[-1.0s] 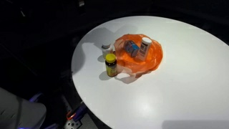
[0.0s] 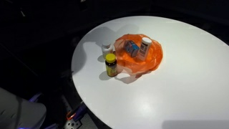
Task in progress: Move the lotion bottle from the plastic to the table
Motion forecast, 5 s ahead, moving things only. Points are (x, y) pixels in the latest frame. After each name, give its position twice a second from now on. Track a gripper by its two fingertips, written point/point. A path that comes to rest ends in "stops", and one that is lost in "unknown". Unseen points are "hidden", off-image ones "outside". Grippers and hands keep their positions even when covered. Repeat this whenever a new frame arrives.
white lotion bottle: (144, 49) (144, 49) (144, 49) (144, 49) (144, 49) (144, 49) (144, 49) (144, 49) (144, 48) (144, 46) (146, 38)
black robot gripper: outside outside outside outside outside (137, 16)/(159, 25) (138, 29)/(157, 38) (138, 34)/(156, 42) (139, 38)/(153, 45) (140, 38)/(150, 42) (141, 30)/(153, 34)

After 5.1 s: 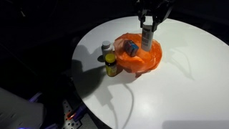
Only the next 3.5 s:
white lotion bottle: (147, 37) (146, 30) (129, 21) (111, 13) (108, 15) (106, 23) (104, 32) (105, 36)
black robot gripper: (142, 28)/(153, 32) (139, 21)/(151, 24) (122, 11)/(134, 14) (104, 2)/(115, 4) (101, 5)/(112, 7) (99, 15)/(109, 16) (98, 26)/(108, 27) (98, 30)/(110, 31)

